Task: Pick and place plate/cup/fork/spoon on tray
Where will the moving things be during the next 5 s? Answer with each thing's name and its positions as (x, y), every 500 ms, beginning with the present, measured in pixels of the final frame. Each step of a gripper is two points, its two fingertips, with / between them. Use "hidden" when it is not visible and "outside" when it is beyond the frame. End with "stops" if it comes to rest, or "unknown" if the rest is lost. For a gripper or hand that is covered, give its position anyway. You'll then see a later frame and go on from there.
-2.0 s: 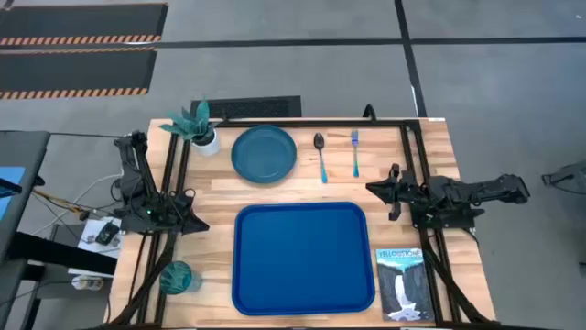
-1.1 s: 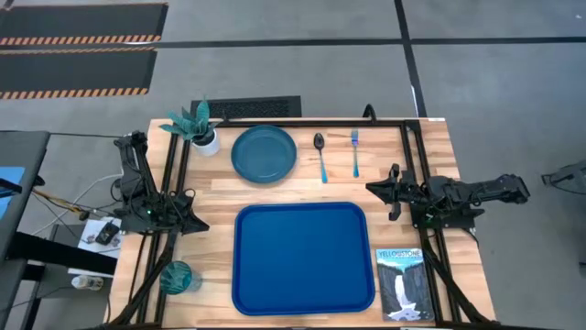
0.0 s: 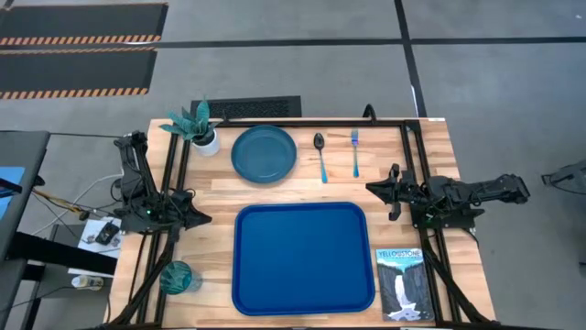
robot's left gripper: (212, 219)/(212, 220) (213, 204)/(213, 204) (207, 183)/(207, 186) (202, 170)/(202, 181) (196, 160)/(198, 166) (174, 126)/(177, 136) (162, 106)/(163, 117) (123, 206)/(93, 232) (204, 219)/(207, 248) (268, 131)/(274, 143) (304, 177)/(308, 184)
robot's right gripper: (366, 188)/(366, 185) (367, 185)/(367, 183) (372, 175)/(372, 171) (380, 152)/(384, 142) (355, 137)/(367, 131) (352, 142)/(363, 138) (356, 151)/(368, 148) (353, 149)/(365, 146) (349, 149)/(360, 146) (352, 148)/(363, 146) (353, 152)/(365, 150)

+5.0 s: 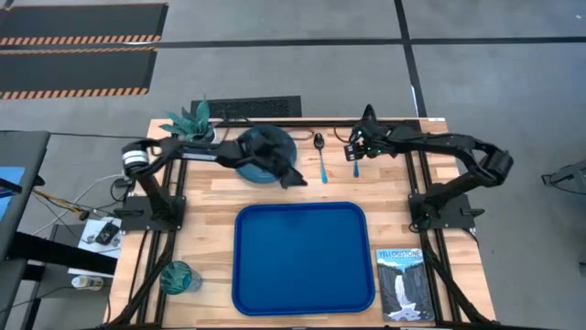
iridescent fork: (355, 153) (355, 153) (354, 144) (345, 138) (313, 150) (301, 158) (303, 158) (301, 161) (297, 176) (278, 218) (264, 255)
robot's left gripper: (304, 177)/(308, 184) (304, 171)/(308, 178) (298, 162)/(303, 169) (298, 140)/(303, 145) (297, 142)/(303, 148) (294, 142)/(301, 148) (291, 138)/(299, 144) (294, 141)/(297, 143) (295, 148)/(295, 148) (285, 201)/(285, 201) (271, 230)/(271, 230)
robot's right gripper: (353, 152)/(365, 150) (352, 162)/(362, 160) (357, 156)/(357, 156) (343, 146)/(343, 146) (313, 164)/(313, 164) (296, 171)/(297, 170) (304, 166)/(305, 165) (302, 171)/(304, 170) (302, 176)/(306, 172) (336, 178)/(340, 168) (345, 186)/(350, 174)

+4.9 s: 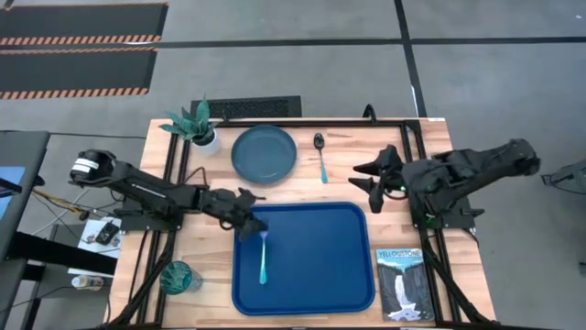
iridescent spoon: (321, 157) (321, 157) (321, 157) (321, 157) (321, 157) (321, 157) (321, 157) (321, 157) (321, 158) (320, 159) (318, 170)
robot's left gripper: (269, 229)/(269, 229) (273, 239)/(273, 239) (267, 238)/(267, 238) (264, 237)/(265, 237) (262, 234)/(265, 240) (260, 231)/(264, 240) (258, 227)/(262, 237) (259, 210)/(263, 219) (257, 201)/(262, 210) (256, 198)/(261, 206) (257, 188)/(263, 193)
robot's right gripper: (347, 183)/(352, 171) (337, 192)/(342, 181) (337, 190)/(342, 179) (337, 189)/(342, 178) (337, 189)/(342, 178) (337, 190)/(342, 179) (332, 178)/(342, 169) (324, 161)/(335, 156) (317, 170)/(327, 165) (322, 169)/(323, 169) (320, 167)/(320, 167)

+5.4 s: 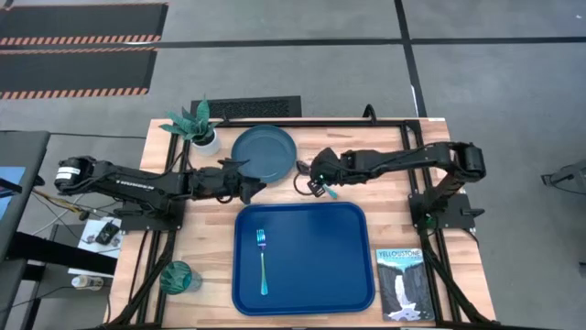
iridescent spoon: (316, 179) (317, 178) (318, 177) (318, 175) (298, 193) (291, 197) (294, 192) (296, 188) (298, 179) (297, 170) (297, 170)
robot's left gripper: (262, 180)/(267, 185) (261, 181)/(268, 188) (261, 176)/(268, 182) (264, 169)/(268, 172) (265, 181)/(270, 182) (267, 182)/(272, 184) (270, 182)/(275, 182) (270, 180)/(275, 178) stops
robot's right gripper: (322, 172)/(323, 171) (314, 185)/(321, 178) (320, 178)/(320, 178) (314, 178)/(315, 178) (294, 194)/(294, 194) (289, 200)/(289, 199) (291, 196)/(291, 195) (295, 187)/(295, 187) (297, 176)/(297, 176) (293, 171)/(293, 171) (294, 169)/(294, 168)

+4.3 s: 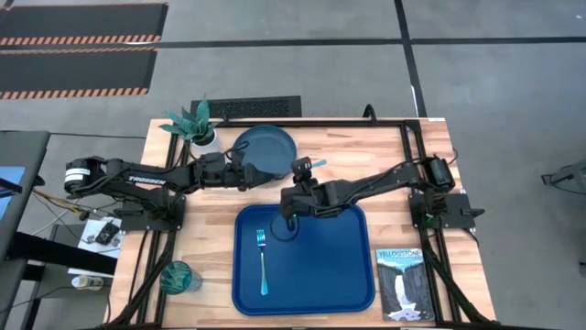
iridescent spoon: (298, 171) (297, 170) (296, 170) (295, 179) (289, 199) (282, 221) (274, 244) (276, 254) stops
robot's left gripper: (272, 179)/(275, 176) (273, 178)/(275, 176) (273, 177)/(274, 177) (272, 173)/(272, 173) (264, 188)/(264, 188) (256, 196)/(256, 196) (272, 222)/(272, 222) (276, 231)/(276, 231) (276, 234)/(276, 234) (276, 231)/(276, 231) (277, 225)/(276, 229)
robot's right gripper: (295, 171)/(294, 170) (293, 170)/(293, 170) (294, 168)/(294, 167) (293, 185)/(293, 175) (318, 223)/(320, 207) (351, 238)/(356, 223) (346, 237)/(351, 222) (343, 235)/(348, 220) stops

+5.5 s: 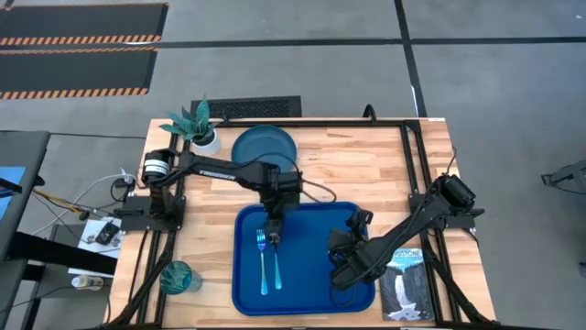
round teal plate: (264, 154) (264, 154) (264, 154) (264, 154) (264, 154) (264, 154) (262, 154) (259, 166) (269, 152) (277, 154) (284, 160)
robot's left gripper: (283, 221)/(282, 227) (266, 184)/(265, 192) (220, 161)/(223, 169) (211, 154)/(214, 164) (210, 151)/(214, 161) (212, 154)/(216, 164) (211, 156)/(216, 166) (209, 152)/(215, 160) (214, 152)/(221, 160) (227, 150)/(235, 158) (248, 154)/(255, 163)
robot's right gripper: (341, 234)/(347, 219) (341, 236)/(348, 221) (321, 183)/(330, 169) (306, 151)/(319, 146) (290, 158)/(302, 155) (286, 160)/(297, 158) (286, 160)/(294, 160) (289, 160)/(289, 160) (296, 142)/(296, 142) (311, 138)/(311, 137) (315, 145)/(315, 145)

